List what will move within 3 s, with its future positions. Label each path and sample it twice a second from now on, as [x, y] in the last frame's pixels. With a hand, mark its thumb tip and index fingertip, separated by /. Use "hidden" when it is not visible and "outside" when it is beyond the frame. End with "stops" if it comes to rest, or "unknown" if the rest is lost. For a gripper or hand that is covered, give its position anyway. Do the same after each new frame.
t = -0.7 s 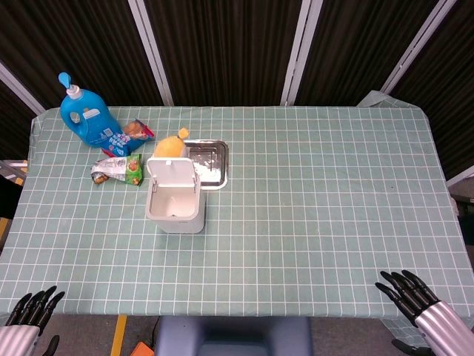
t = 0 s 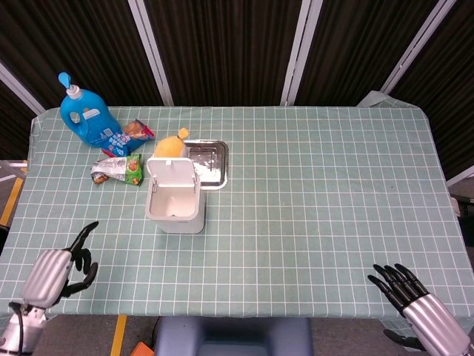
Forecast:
left robot hand: [96, 264]/[98, 222] [142, 191]/[147, 158] [167, 186]/[173, 155] [167, 217]/[177, 189] [158, 234]/[172, 203] [130, 248]/[141, 210] [47, 303]/[48, 262]
right robot hand: [384, 332]/[368, 277] [380, 314]/[367, 261] [385, 311]/[372, 257] [384, 315]/[371, 260] [384, 319]/[370, 264] [384, 321]/[370, 266] [381, 323]/[364, 268]

